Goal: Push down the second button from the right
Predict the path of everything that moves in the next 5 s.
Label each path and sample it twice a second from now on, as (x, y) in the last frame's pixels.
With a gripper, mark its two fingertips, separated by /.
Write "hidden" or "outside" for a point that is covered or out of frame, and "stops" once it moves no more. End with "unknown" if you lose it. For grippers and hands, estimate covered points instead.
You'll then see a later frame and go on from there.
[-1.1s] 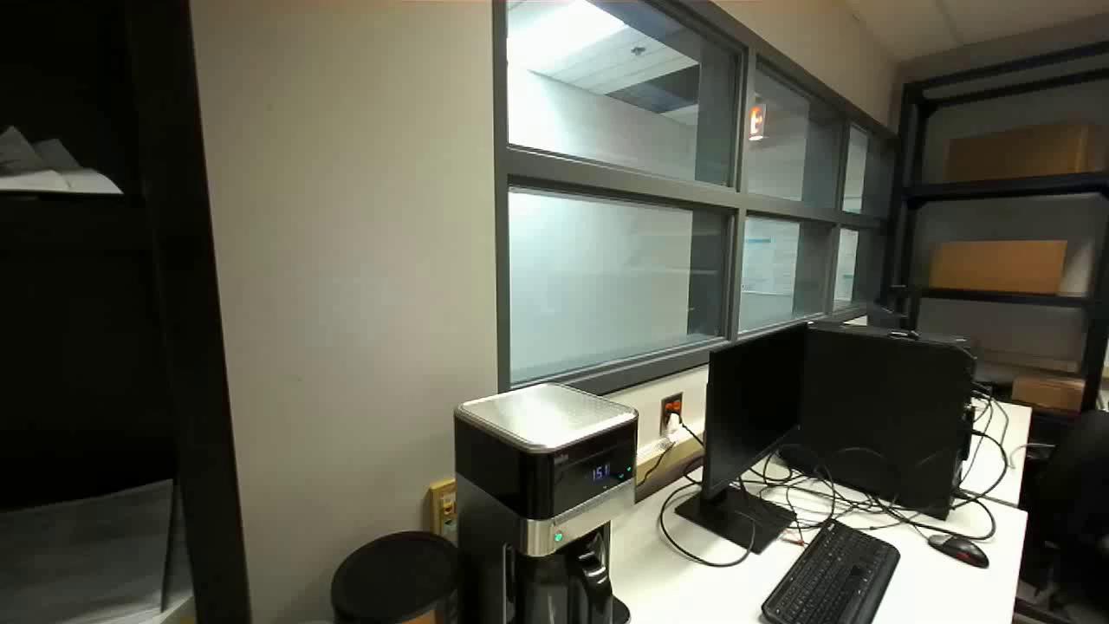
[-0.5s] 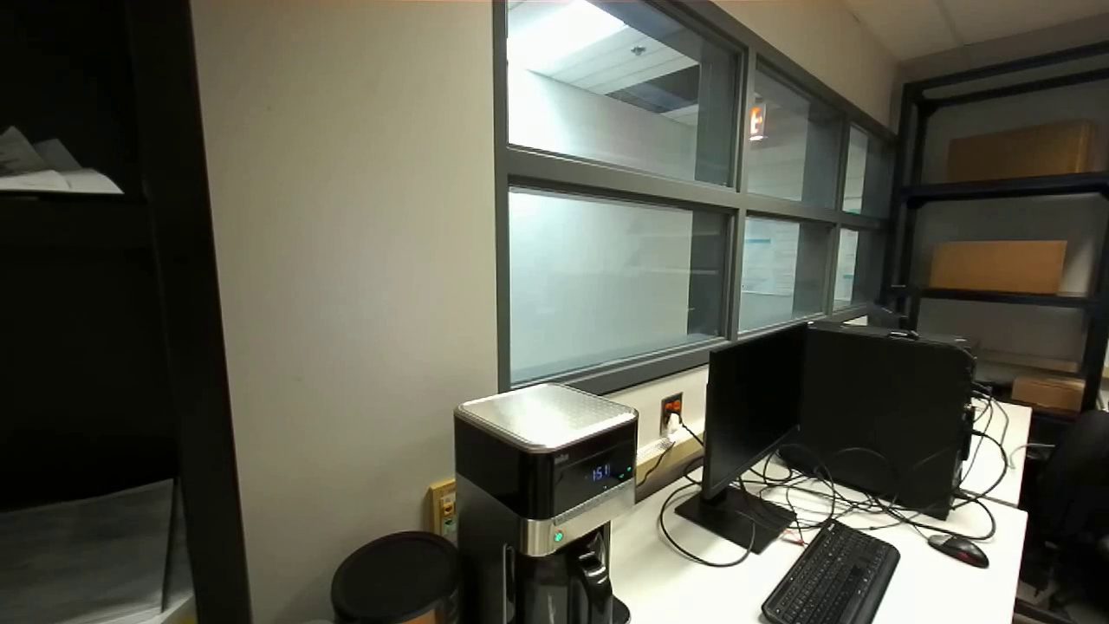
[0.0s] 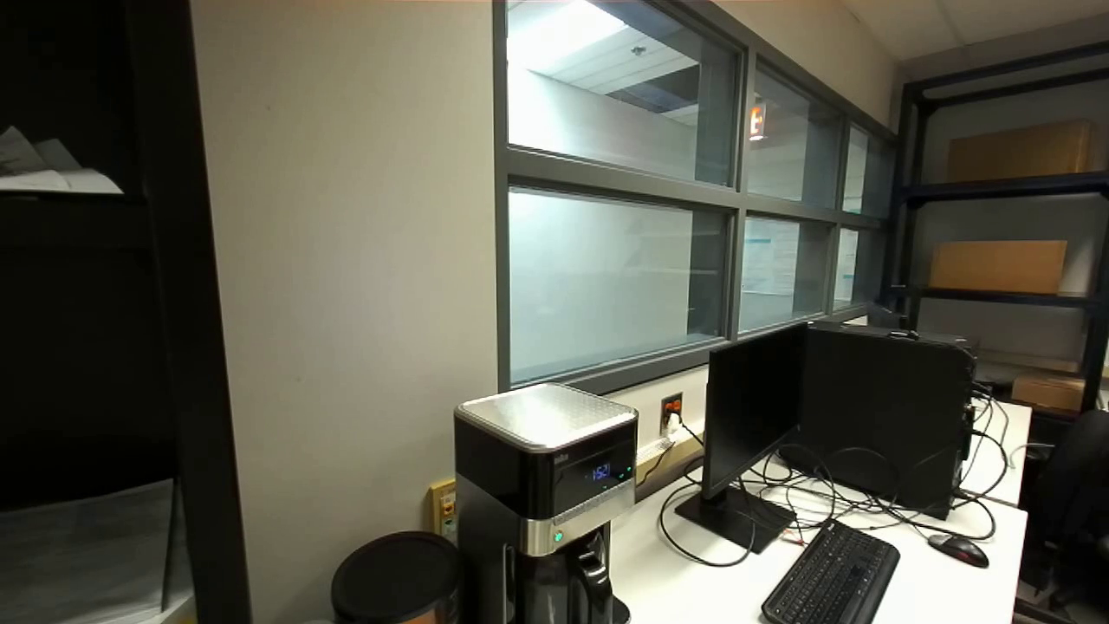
gripper: outside outside (1057, 510)/(1024, 554) (973, 504)/(921, 537) (898, 495)/(838, 520) (817, 504)/(788, 513) (743, 490)/(742, 490) (692, 485)/(692, 485) (662, 486)/(661, 486) (643, 493)/(643, 493) (633, 493)/(633, 493)

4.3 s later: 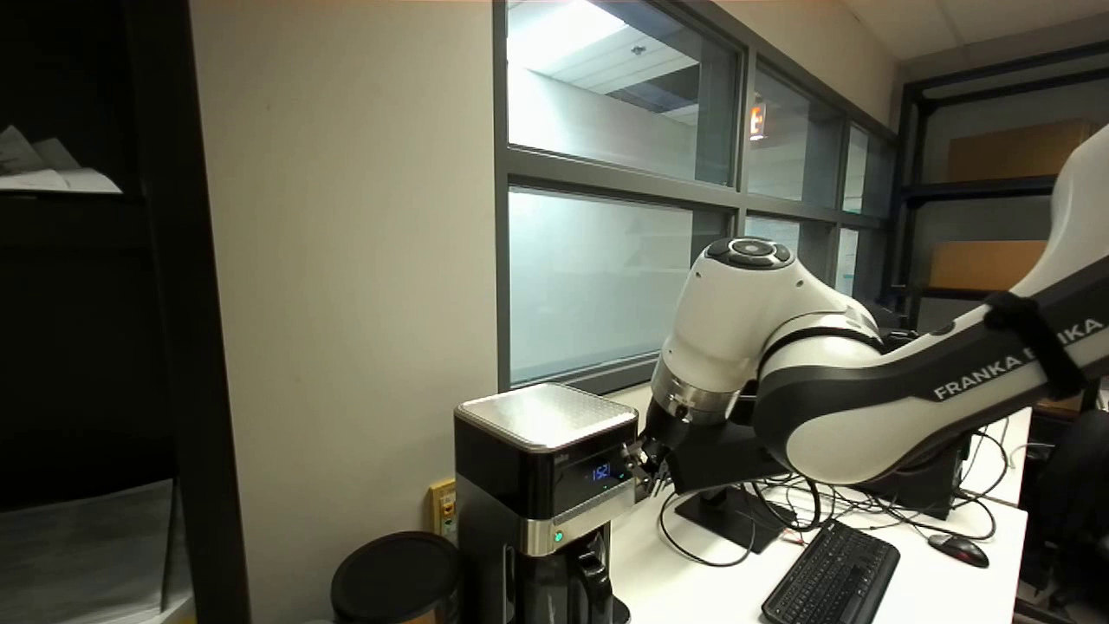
gripper: (651, 490)/(651, 490) (636, 495)/(636, 495) (632, 492)/(632, 492) (633, 497)/(633, 497) (632, 498)/(632, 499) (632, 496)/(631, 496) (628, 484)/(627, 484) (619, 498)/(619, 498) (631, 547)/(630, 547) (677, 565)/(676, 565) (688, 564)/(670, 570)

